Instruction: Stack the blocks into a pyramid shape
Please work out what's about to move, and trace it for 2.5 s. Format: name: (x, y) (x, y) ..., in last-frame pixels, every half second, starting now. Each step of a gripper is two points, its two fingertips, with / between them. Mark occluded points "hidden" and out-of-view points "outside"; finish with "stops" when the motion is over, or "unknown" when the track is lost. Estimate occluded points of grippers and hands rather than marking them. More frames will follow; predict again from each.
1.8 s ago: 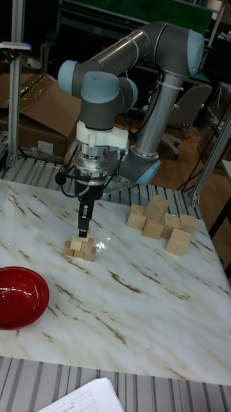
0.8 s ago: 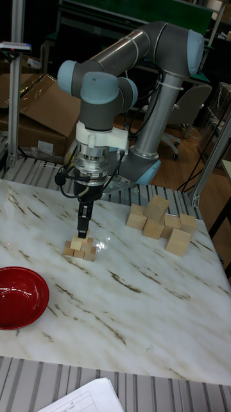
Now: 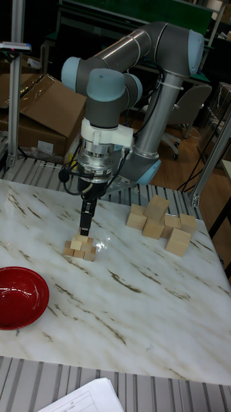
black two-finger gripper: (84, 235)/(88, 222) (93, 238)/(96, 224) (97, 240)/(100, 230) (99, 243)/(101, 238) (98, 242)/(99, 240) (96, 240)/(97, 240)

